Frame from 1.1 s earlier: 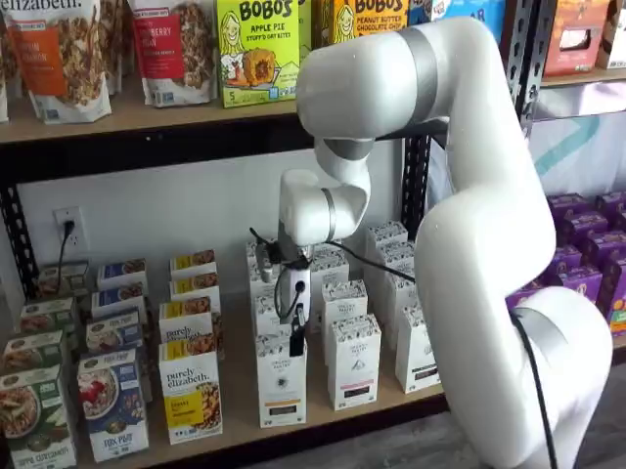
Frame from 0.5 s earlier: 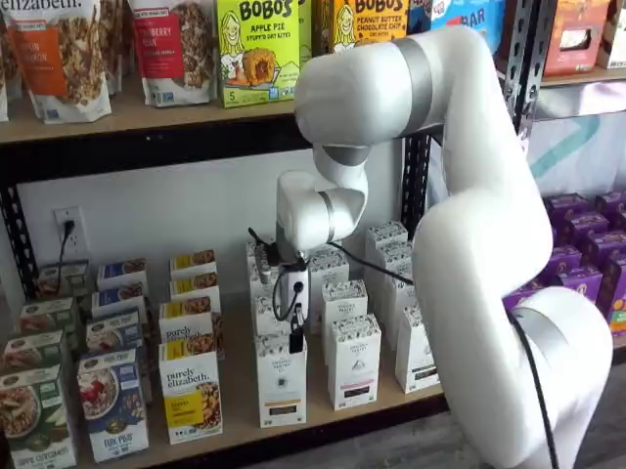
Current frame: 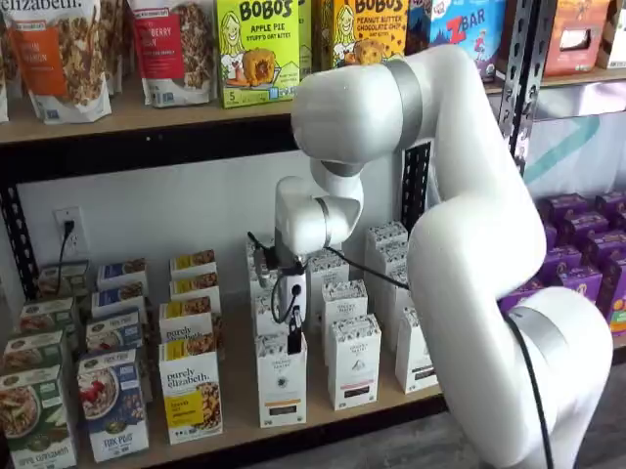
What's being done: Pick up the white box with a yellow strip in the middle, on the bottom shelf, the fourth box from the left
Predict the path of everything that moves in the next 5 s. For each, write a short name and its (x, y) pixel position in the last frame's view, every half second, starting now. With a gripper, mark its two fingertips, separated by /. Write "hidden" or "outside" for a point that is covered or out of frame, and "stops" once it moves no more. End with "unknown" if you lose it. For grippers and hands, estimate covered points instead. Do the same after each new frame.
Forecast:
gripper: (294, 348)/(285, 320) (296, 348)/(288, 320) (297, 352)/(289, 325) (295, 359)/(287, 331) (295, 364)/(287, 336) (293, 367)/(285, 339) (292, 366)/(285, 343) (291, 364)/(286, 344) (292, 362)/(286, 344) (292, 359)/(287, 344) (296, 363)/(291, 348)

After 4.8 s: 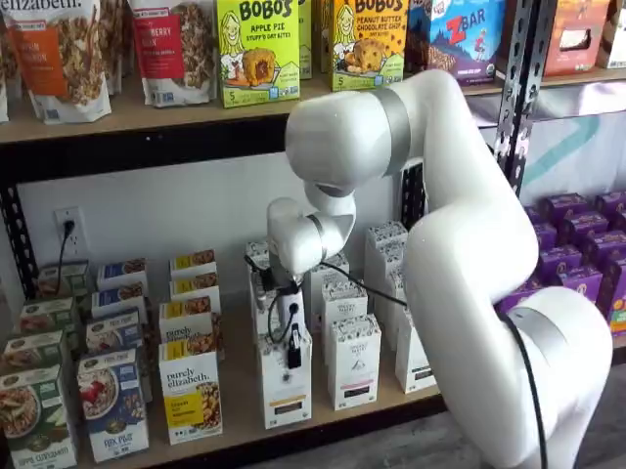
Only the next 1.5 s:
white box with yellow strip: (286, 380) (291, 394) (307, 403) (317, 394)
gripper: (294, 360)/(289, 345) (301, 372)/(296, 356) (316, 378)/(311, 361) (327, 370)/(321, 352)

